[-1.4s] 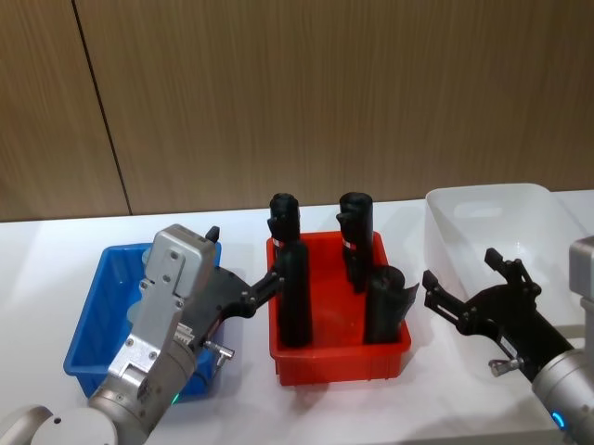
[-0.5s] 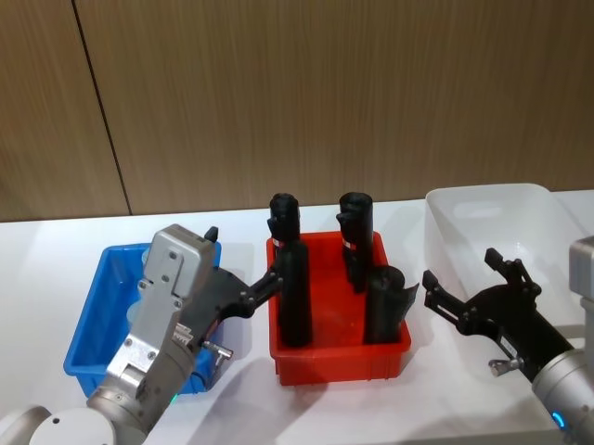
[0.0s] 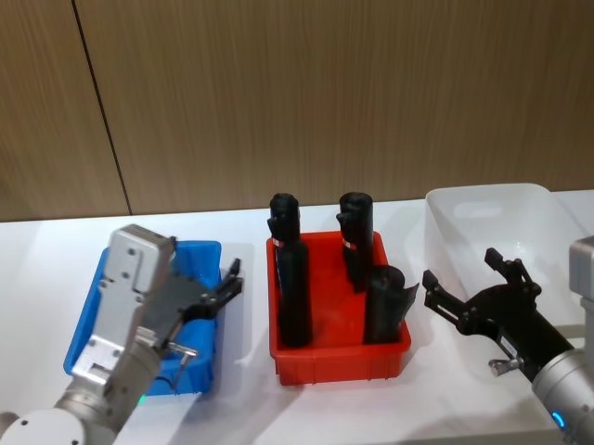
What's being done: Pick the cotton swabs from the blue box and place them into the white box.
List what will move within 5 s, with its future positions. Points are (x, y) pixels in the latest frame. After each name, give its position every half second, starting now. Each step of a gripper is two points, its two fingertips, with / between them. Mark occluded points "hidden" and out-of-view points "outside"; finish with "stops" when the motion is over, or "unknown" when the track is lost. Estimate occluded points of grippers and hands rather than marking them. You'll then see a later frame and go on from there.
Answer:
cotton swab jar with blue lid: hidden hidden hidden (149, 327) (149, 327) (149, 327) (149, 325) (154, 309) (167, 272) (203, 261) (240, 264)
robot's left gripper: (172, 247)/(233, 269) (125, 265)/(186, 279) (100, 286)/(160, 295) (101, 303)/(158, 308) (116, 310)/(170, 315) (123, 316)/(176, 320) (130, 320)/(167, 323) (131, 300)/(166, 305) (149, 260)/(185, 269) (186, 240)/(220, 256) (227, 240)/(257, 263)

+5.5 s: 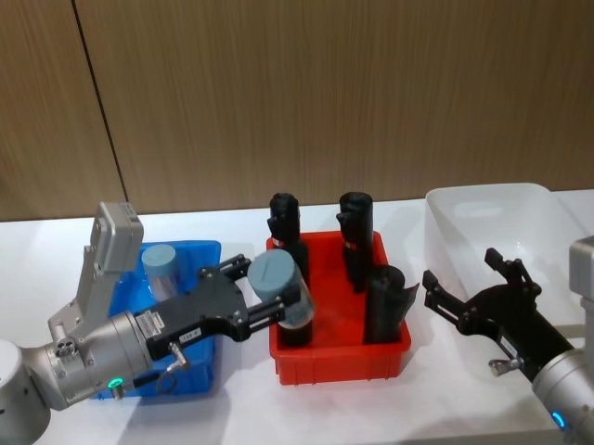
cotton swab jar with blue lid: (281, 288) (284, 303) (286, 311) stops
robot's left gripper: (271, 266)/(295, 294) (274, 282)/(297, 310) (276, 288)/(298, 315) stops
robot's right gripper: (427, 274)/(486, 252) (427, 274)/(486, 252) (427, 274)/(486, 252) (424, 276)/(483, 253) (404, 295)/(458, 263) (378, 327)/(422, 284) (352, 347)/(391, 300) (330, 354)/(367, 305) (305, 359)/(340, 308) (282, 358)/(316, 305) (266, 355)/(300, 301)

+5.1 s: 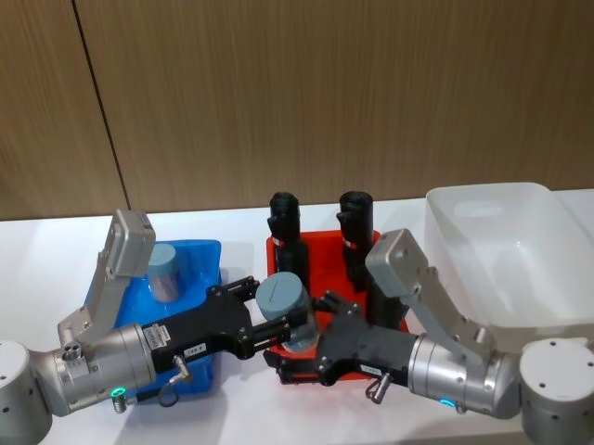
cotton swab jar with blue lid: (289, 312) (289, 312) (289, 311) (298, 303) (341, 287) (410, 266) (474, 237) (507, 218) (514, 244) (516, 299) (516, 299)
robot's left gripper: (279, 288)/(301, 315) (279, 288)/(301, 315) (278, 287)/(301, 316) (272, 282)/(305, 323) (272, 282)/(305, 323) (272, 282)/(305, 323) (272, 282)/(305, 323) (272, 282)/(305, 323) (272, 282)/(305, 323) (272, 282)/(305, 323) (267, 277)/(307, 316)
robot's right gripper: (265, 355)/(299, 301) (261, 348)/(289, 303) (264, 338)/(286, 304) (271, 332)/(292, 299) (310, 313)/(334, 282) (378, 287)/(406, 259) (439, 257)/(471, 235) (476, 233)/(509, 217) (485, 234)/(523, 218) (481, 237)/(531, 215) (465, 246)/(516, 225)

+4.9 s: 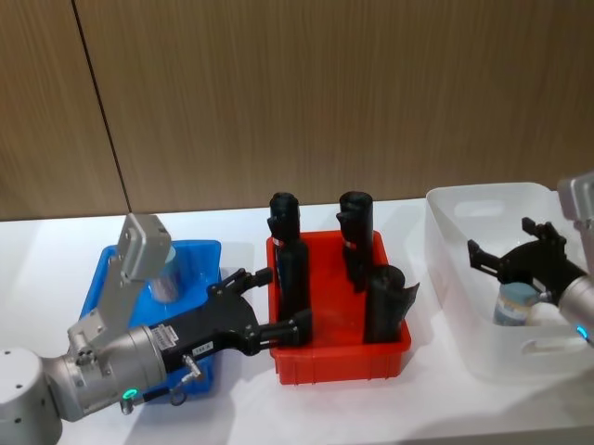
robot's left gripper: (269, 278)/(307, 318) (260, 270)/(305, 307) (247, 260)/(298, 294) (231, 247)/(287, 278) (215, 237)/(276, 265) stops
robot's right gripper: (469, 243)/(521, 222) (448, 257)/(501, 235) (432, 269)/(490, 247) (426, 274)/(486, 252) (427, 274)/(487, 252) (426, 274)/(486, 253) (411, 290)/(467, 265) (393, 307)/(444, 278) (380, 305)/(429, 275) (366, 300)/(413, 272) (357, 296)/(397, 272)

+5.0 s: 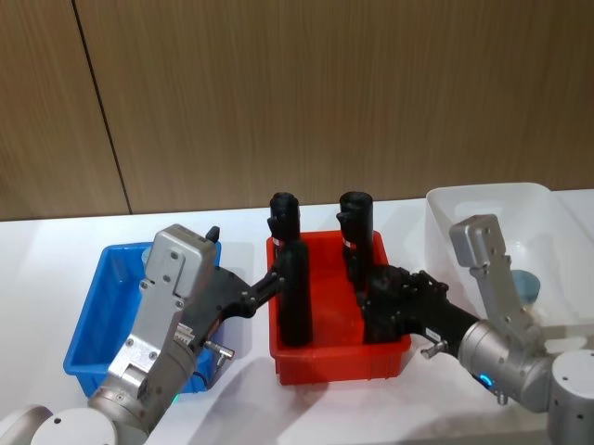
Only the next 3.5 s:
black trash bag roll: (383, 306) (394, 275) (405, 244) (416, 212) (451, 204) (485, 196) (500, 217) (500, 257)
robot's right gripper: (357, 296)/(397, 272) (358, 286)/(382, 272) (359, 252)/(383, 238) (395, 184)/(422, 171) (457, 137)/(487, 126) (480, 153)/(509, 143) (475, 176)/(512, 165) (473, 181)/(526, 165)

